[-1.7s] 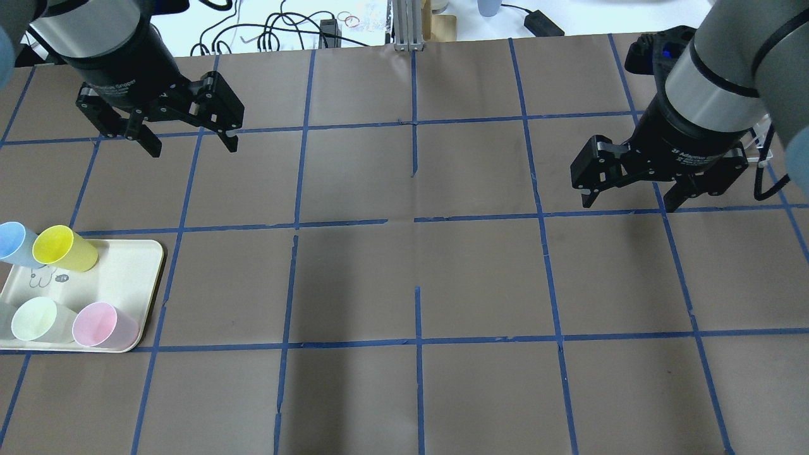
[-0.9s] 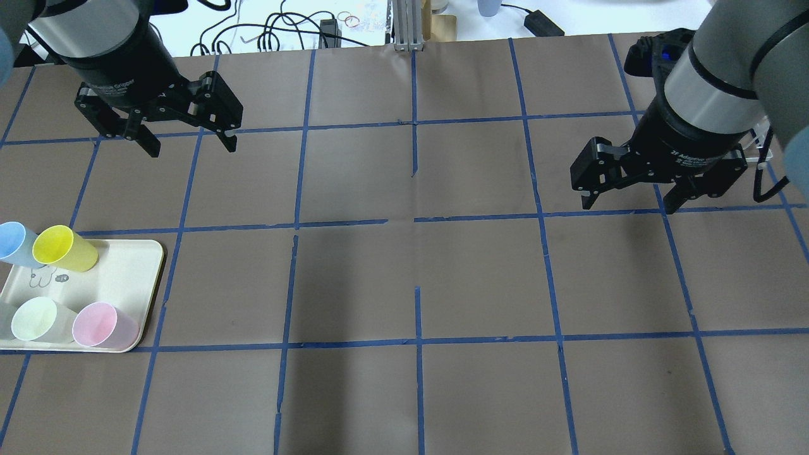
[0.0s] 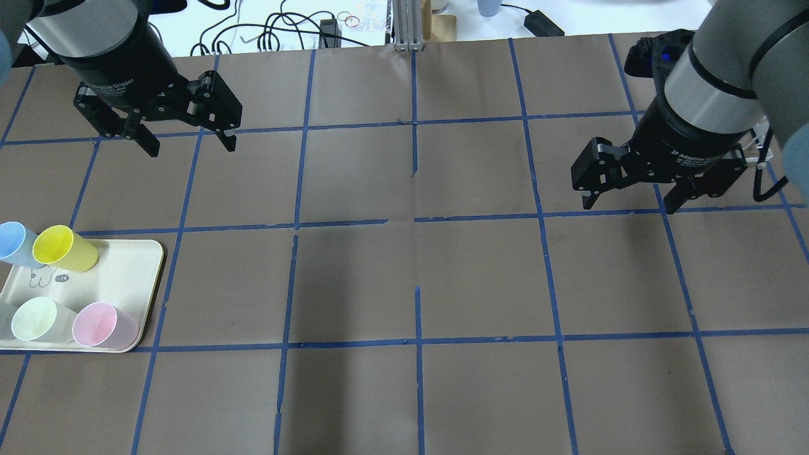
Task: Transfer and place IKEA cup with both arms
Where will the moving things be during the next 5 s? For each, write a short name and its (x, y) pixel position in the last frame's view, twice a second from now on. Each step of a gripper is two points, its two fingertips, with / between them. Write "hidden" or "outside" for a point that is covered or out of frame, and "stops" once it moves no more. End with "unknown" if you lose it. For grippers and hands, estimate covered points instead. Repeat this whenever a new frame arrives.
robot's right gripper: (589, 202)/(664, 207) (615, 189)/(690, 193) (689, 160)/(759, 154) (731, 145)/(793, 130) (741, 134)/(794, 113) (729, 131)/(777, 109) (716, 134)/(761, 115) (711, 134)/(755, 115) (709, 135)/(752, 117) (713, 134)/(745, 120) (720, 126)/(751, 112)

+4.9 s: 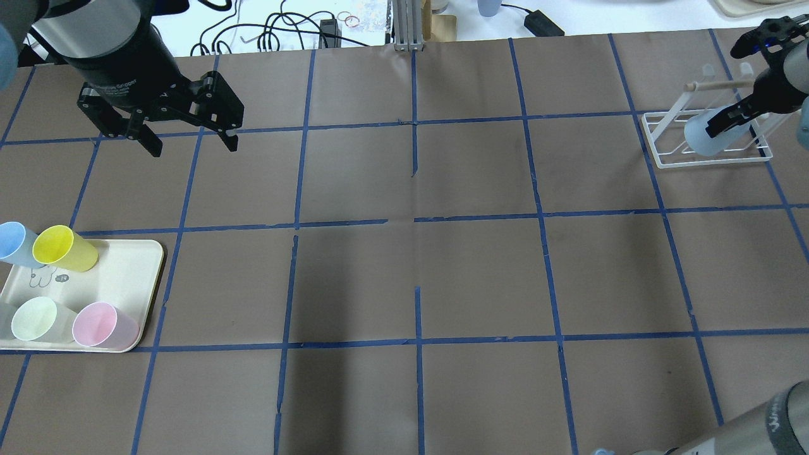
light blue plastic cup: (714, 130) (733, 128) (752, 125) (716, 128) (600, 140) (498, 146) (419, 124) (365, 98) (357, 99) (349, 99) (344, 99)
robot's left gripper: (162, 151)/(232, 146) (162, 151)/(232, 146) (161, 151)/(231, 146) (184, 144)/(250, 133) (184, 148)/(234, 129) (202, 159)/(221, 125) (248, 164)/(249, 125) (272, 165)/(265, 120) (300, 165)/(294, 119) (318, 154)/(310, 104) (333, 150)/(325, 98)
robot's right gripper: (717, 129)/(748, 116) (736, 117)/(769, 102) (765, 116)/(802, 99) (729, 122)/(767, 110) (595, 130)/(634, 130) (475, 132)/(514, 144) (390, 79)/(417, 120) (376, 65)/(386, 118) (374, 65)/(380, 119) (366, 72)/(372, 125) (357, 74)/(363, 128)

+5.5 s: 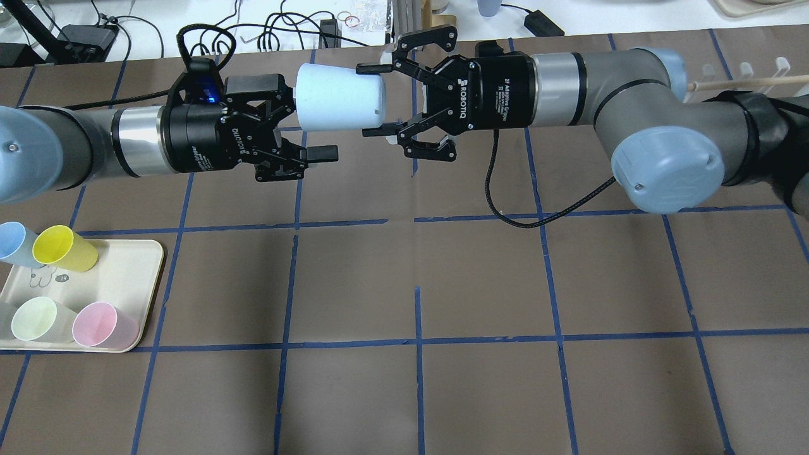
light blue plastic cup: (340, 97) (341, 99) (341, 100) (343, 100) (318, 127) (287, 159) (240, 188) (177, 215) (126, 236) (123, 241) (124, 247)
robot's left gripper: (339, 152)/(333, 103) (343, 143)/(340, 112) (343, 129)/(343, 124) (342, 125)/(342, 122) (341, 125)/(341, 123) (297, 163)/(297, 161) (224, 213)/(226, 212) (141, 232)/(143, 232) (109, 234)/(110, 234) (107, 241)/(108, 241) (110, 247)/(111, 248)
robot's right gripper: (357, 74)/(362, 128) (357, 75)/(363, 129) (358, 75)/(363, 129) (364, 62)/(370, 135) (401, 34)/(402, 113) (471, 27)/(472, 102) (499, 92)/(526, 152) (532, 151)/(583, 192) (560, 181)/(628, 198) (579, 185)/(652, 192) (578, 185)/(649, 194)

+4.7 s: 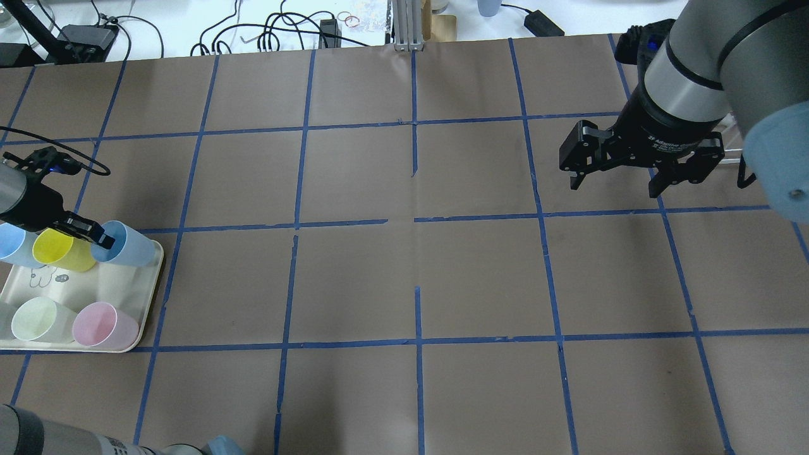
robot's left gripper: (109, 244)/(110, 244) (109, 249)/(110, 250) (110, 250)/(111, 250) (111, 250)/(113, 251) (102, 247)/(121, 252) (95, 226)/(119, 232) (108, 184)/(139, 190) (164, 154)/(215, 156) (194, 137)/(257, 140) (184, 154)/(252, 155) (175, 141)/(243, 142)

